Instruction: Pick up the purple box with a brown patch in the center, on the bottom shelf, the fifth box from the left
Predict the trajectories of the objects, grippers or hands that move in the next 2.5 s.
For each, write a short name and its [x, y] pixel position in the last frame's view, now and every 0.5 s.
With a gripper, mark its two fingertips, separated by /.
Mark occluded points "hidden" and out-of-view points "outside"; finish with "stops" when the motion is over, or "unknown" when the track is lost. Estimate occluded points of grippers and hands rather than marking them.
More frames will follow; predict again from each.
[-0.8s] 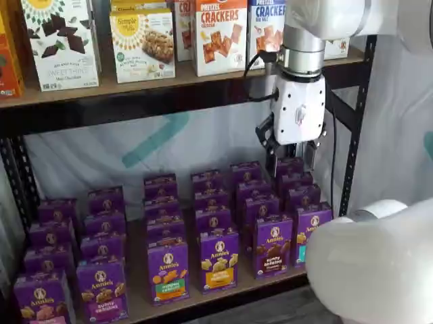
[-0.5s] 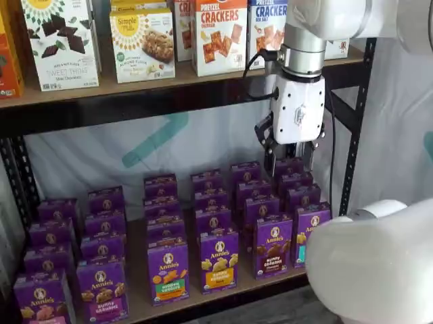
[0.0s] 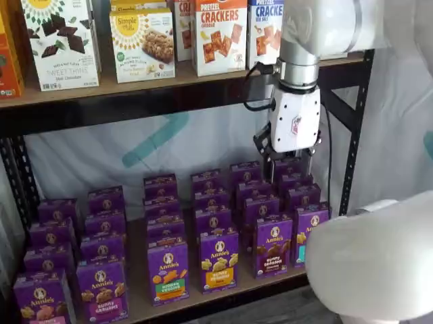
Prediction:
white two-finger gripper: [271, 184]/[307, 177] [268, 196]/[303, 189] [266, 212]/[299, 205] [265, 227]/[296, 219] [265, 236]/[294, 230] [261, 240]/[290, 234]

